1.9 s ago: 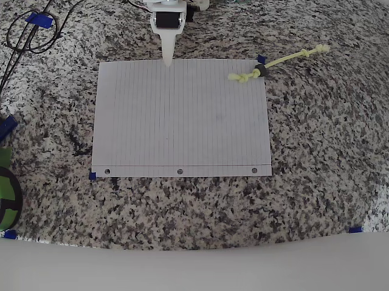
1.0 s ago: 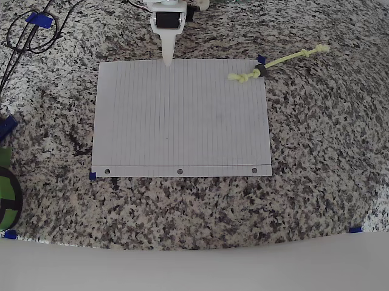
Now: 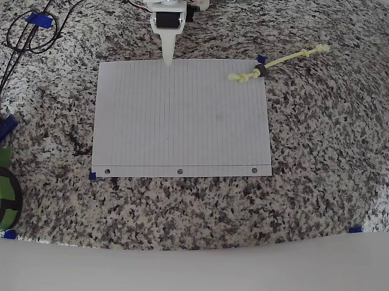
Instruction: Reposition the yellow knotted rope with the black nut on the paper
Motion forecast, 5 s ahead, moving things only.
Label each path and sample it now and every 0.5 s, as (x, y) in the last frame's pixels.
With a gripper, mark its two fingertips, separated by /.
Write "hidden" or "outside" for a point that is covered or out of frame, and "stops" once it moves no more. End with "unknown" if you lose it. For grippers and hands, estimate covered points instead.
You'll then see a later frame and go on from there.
yellow knotted rope with black nut: (278, 63) (278, 63) (278, 63) (278, 63) (278, 63) (278, 63) (278, 63) (278, 63) (274, 64) (271, 66) (265, 76)
white robot gripper: (168, 67)/(168, 64) (167, 65)/(167, 64) (199, 73)/(198, 71) (217, 81)/(216, 78) (234, 85)/(232, 78) (244, 83)/(239, 72) (245, 84)/(240, 72) (248, 88)/(243, 73) (248, 84)/(244, 73) (246, 80)/(244, 74) (241, 81)/(239, 76)

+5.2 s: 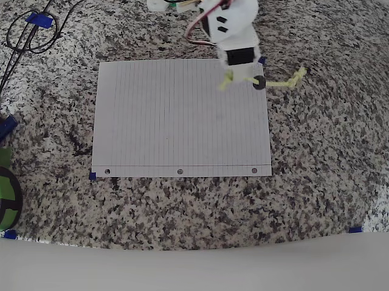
yellow knotted rope with black nut: (263, 81) (208, 92) (151, 92) (99, 80) (125, 85) (128, 83) (103, 74) (90, 63) (111, 69) (131, 76) (160, 82)
white robot gripper: (239, 82)/(237, 78) (181, 83)/(181, 78) (121, 70)/(124, 69) (75, 55)/(79, 54) (104, 58)/(108, 57) (109, 57)/(112, 56) (84, 51)/(88, 50) (69, 41)/(73, 40) (88, 53)/(91, 51) (110, 65)/(113, 63) (153, 77)/(150, 75)

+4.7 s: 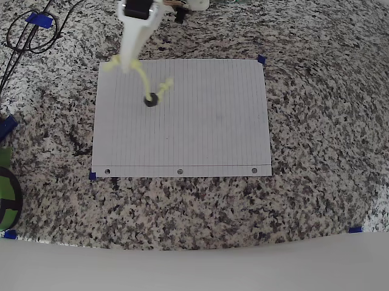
yellow knotted rope with black nut: (139, 79) (174, 84) (194, 81) (213, 86) (221, 88) stops
white robot gripper: (125, 73)/(126, 70) (172, 79)/(167, 79) (211, 74)/(204, 73) (234, 70)/(213, 73) (232, 73)/(209, 74) (203, 78)/(196, 73) (178, 79)/(186, 69) (169, 78)/(180, 66) (173, 79)/(183, 66) (175, 81)/(184, 67) (174, 84)/(182, 69)

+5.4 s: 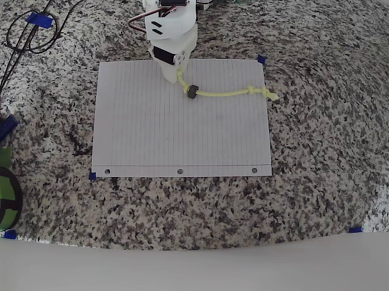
yellow knotted rope with black nut: (221, 88) (221, 88) (213, 82) (204, 76) (200, 74) (194, 78) (164, 80) (116, 82) (131, 84) (146, 87) (161, 89)
white robot gripper: (173, 83)/(181, 70) (174, 81)/(178, 73) (172, 67)/(176, 62) (170, 53)/(175, 50) (169, 46)/(175, 44) (167, 48)/(172, 47) (144, 50)/(150, 49) (103, 52)/(109, 52) (138, 61)/(137, 60) (173, 70)/(166, 68) (198, 73)/(189, 72)

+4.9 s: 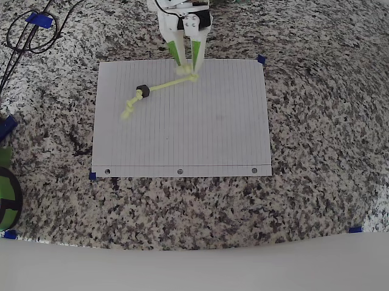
yellow knotted rope with black nut: (158, 89) (174, 88) (181, 88) (187, 88) (189, 89) (189, 88) (188, 87) (187, 86) (187, 83) (188, 79) (189, 75)
white robot gripper: (194, 74)/(185, 72) (214, 71)/(203, 71) (229, 69)/(212, 72) (243, 67)/(218, 72) (227, 74)/(208, 75) (196, 84)/(190, 80) (180, 91)/(177, 84) (164, 97)/(164, 88) (158, 96)/(159, 87) (164, 83)/(165, 77) (171, 70)/(171, 67)

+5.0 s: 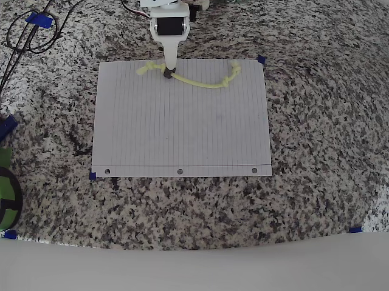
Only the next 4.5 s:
white robot gripper: (171, 70)/(171, 67) (168, 63)/(168, 60) (173, 55)/(173, 53) (176, 58)/(176, 56) stops

